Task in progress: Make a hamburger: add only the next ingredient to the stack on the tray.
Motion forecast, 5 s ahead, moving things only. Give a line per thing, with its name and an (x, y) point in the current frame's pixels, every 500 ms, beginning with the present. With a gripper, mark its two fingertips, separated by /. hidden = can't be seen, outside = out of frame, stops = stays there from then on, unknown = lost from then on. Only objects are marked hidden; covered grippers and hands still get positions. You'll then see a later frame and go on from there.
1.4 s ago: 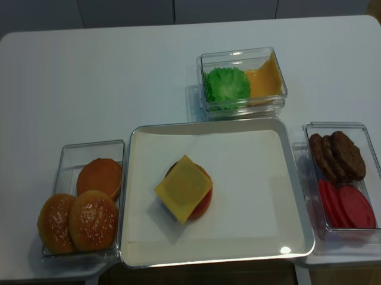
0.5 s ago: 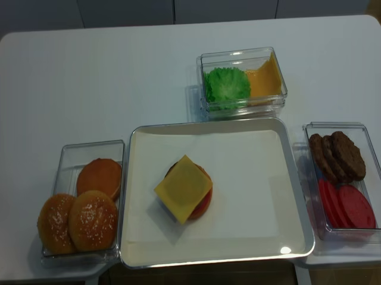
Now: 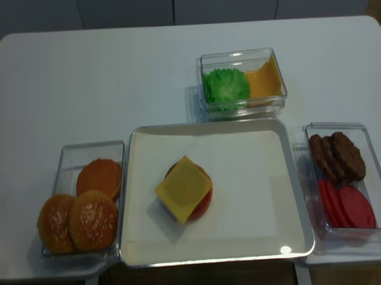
black robot gripper: outside outside outside (26, 183)/(23, 190) (41, 178)/(38, 185) (38, 195)/(34, 200) (45, 200)/(38, 206) (51, 205)/(42, 211) (54, 207)/(44, 214) (57, 207)/(47, 215) (55, 211)/(48, 219)

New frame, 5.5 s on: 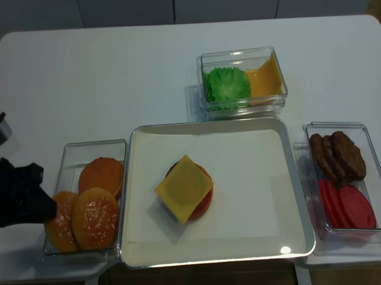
sesame top bun: (64, 221) (66, 220) (62, 217) (61, 210) (60, 190) (70, 174) (86, 166) (128, 161) (172, 160) (200, 161) (205, 161)
black robot gripper: (55, 210)/(49, 217) (57, 208)/(52, 215) (55, 202)/(52, 208) (55, 192)/(53, 199) (55, 173)/(54, 179) (64, 157)/(63, 163) (80, 149)/(79, 156) (122, 146)/(121, 152) (167, 144)/(166, 150) (195, 144)/(193, 150) (201, 143)/(200, 149)

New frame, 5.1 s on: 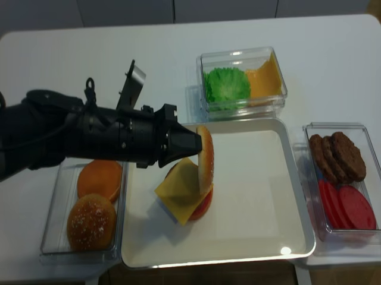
sesame top bun: (205, 161) (205, 165) (204, 168) (205, 168) (205, 168) (205, 168) (204, 168) (203, 169) (202, 171) (201, 177) (199, 187)
burger stack with cheese slice: (185, 189) (185, 189) (185, 189) (185, 189) (185, 189) (185, 189) (185, 189) (185, 189) (185, 189) (192, 190) (205, 191)
white paper liner: (207, 186) (207, 186) (207, 186) (207, 186) (207, 186) (207, 186) (207, 186) (207, 186) (207, 186) (210, 185) (215, 184)
black robot gripper: (201, 143)/(200, 149) (200, 148)/(199, 154) (200, 153)/(198, 159) (200, 154)/(199, 160) (200, 154)/(199, 160) (200, 154)/(199, 160) (200, 155)/(199, 160) (197, 155)/(196, 162) (195, 159)/(193, 166) (191, 168)/(188, 176) (184, 178)/(179, 186)

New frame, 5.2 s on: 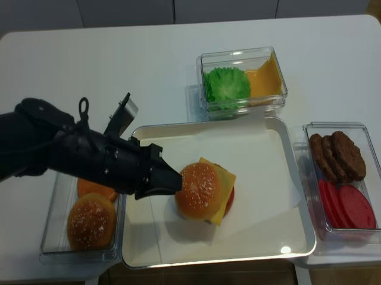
black robot gripper: (181, 182)/(176, 191) (177, 178)/(170, 188) (170, 185)/(159, 195) (168, 190)/(156, 200) (169, 194)/(156, 203) (171, 198)/(159, 206) (173, 199)/(160, 207) (176, 202)/(164, 210) (180, 200)/(167, 209) (183, 194)/(169, 204) (191, 182)/(175, 195)

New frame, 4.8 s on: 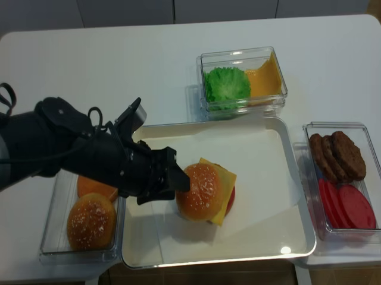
sesame top bun: (199, 192) (199, 191) (203, 191) (204, 191) (208, 191) (210, 191) stops
black robot gripper: (189, 184)/(174, 196) (194, 179)/(176, 194) (198, 172)/(180, 189) (199, 169)/(181, 187) (201, 167)/(184, 186) (202, 166)/(184, 184) (185, 165)/(167, 181) (138, 168)/(121, 183) (90, 171)/(75, 184) outside outside

